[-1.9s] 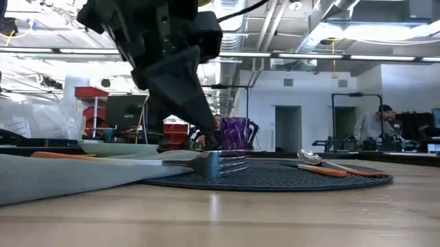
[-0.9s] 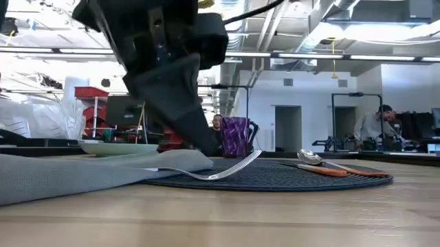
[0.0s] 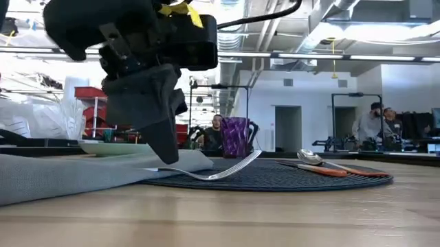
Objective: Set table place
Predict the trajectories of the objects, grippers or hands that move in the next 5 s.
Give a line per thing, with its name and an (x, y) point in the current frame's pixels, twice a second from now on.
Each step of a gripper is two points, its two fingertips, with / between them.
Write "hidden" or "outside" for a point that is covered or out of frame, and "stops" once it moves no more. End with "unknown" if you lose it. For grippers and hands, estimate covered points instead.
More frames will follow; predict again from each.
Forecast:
fork with orange handle: (158, 169) (154, 169) (151, 169) (151, 169) (151, 169) (151, 169) (149, 169) (144, 168) stops
black robot gripper: (170, 163)/(170, 154) (165, 175)/(166, 165) (178, 156)/(178, 152) (182, 145)/(184, 144) (171, 150)/(178, 149) (166, 153)/(175, 152) (165, 163)/(173, 159) (164, 173)/(168, 167) (161, 165)/(165, 161) (152, 165)/(161, 163) (159, 165)/(167, 163)

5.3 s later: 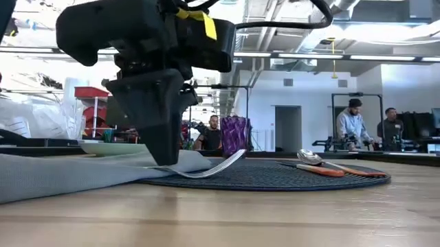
fork with orange handle: (143, 167) (143, 167) (137, 167) (133, 167) (131, 167) (128, 167) (128, 167) (128, 167) (128, 167) (128, 168) (132, 158)
black robot gripper: (166, 165)/(172, 163) (168, 168)/(172, 165) (162, 168)/(167, 165) (157, 165)/(163, 163) (156, 167)/(161, 165) (152, 162)/(157, 159) (146, 158)/(152, 157) (140, 162)/(146, 160) (139, 168)/(145, 165) (147, 178)/(153, 172) (155, 165)/(158, 162)

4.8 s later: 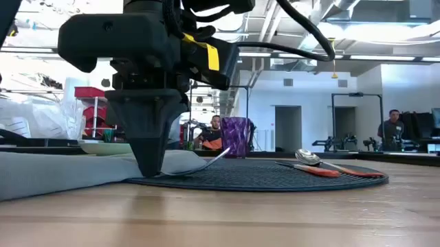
fork with orange handle: (129, 169) (135, 142) (146, 129) (164, 153) (173, 171) stops
gray cloth napkin: (72, 171) (80, 161) (86, 158) (91, 172) (93, 180) stops
black robot gripper: (150, 177)/(153, 173) (162, 148)/(166, 145) (177, 133)/(181, 132) (186, 134)/(189, 134) (204, 133)/(207, 134) (226, 136)/(228, 138) (238, 149)/(240, 148) (251, 162)/(252, 158) (257, 160)/(262, 155) (261, 154)/(271, 147) (264, 153)/(277, 147)

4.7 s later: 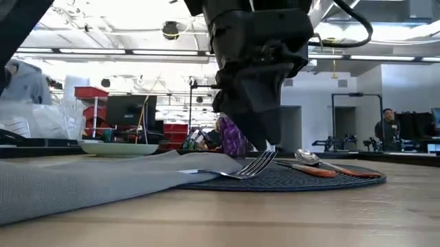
fork with orange handle: (173, 172) (173, 172) (173, 172) (170, 168) (129, 170) (107, 164) (86, 161) (74, 173) stops
gray cloth napkin: (93, 180) (93, 180) (93, 180) (93, 180) (93, 180) (93, 180) (100, 173) stops
black robot gripper: (263, 152)/(275, 144) (265, 154)/(278, 149) (267, 156)/(280, 153) (269, 156)/(277, 155) (264, 153)/(269, 150) (236, 124)/(240, 124) (200, 137)/(205, 137) (190, 139)/(195, 138) (156, 94)/(159, 93) (89, 97)/(96, 95) (33, 106)/(42, 102)

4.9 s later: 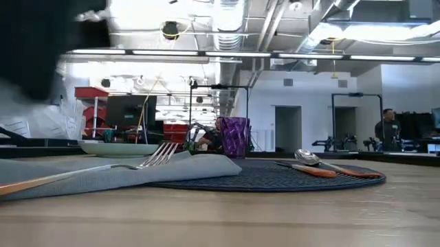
black robot gripper: (36, 100)/(45, 97) (21, 127)/(26, 122) (6, 154)/(8, 146) (0, 154)/(0, 147) (0, 137)/(0, 130) (53, 145)/(55, 140) (105, 152)/(110, 149) (142, 139)/(154, 144) (77, 132)/(102, 137) (82, 141)/(100, 144) (87, 150)/(98, 150)

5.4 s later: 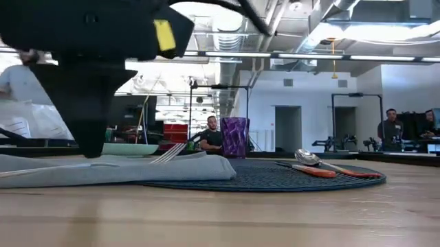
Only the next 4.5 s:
fork with orange handle: (74, 167) (74, 167) (76, 169) (83, 136) (93, 109) (101, 129) (110, 148) (106, 160) (101, 165) (100, 165)
black robot gripper: (91, 158)/(96, 155) (89, 172)/(95, 164) (84, 176)/(89, 170) (87, 141)/(91, 138) (99, 115)/(104, 113) (117, 136)/(121, 134) (129, 153)/(133, 152) (122, 163)/(126, 162) (112, 167)/(117, 164) (109, 162)/(114, 159)

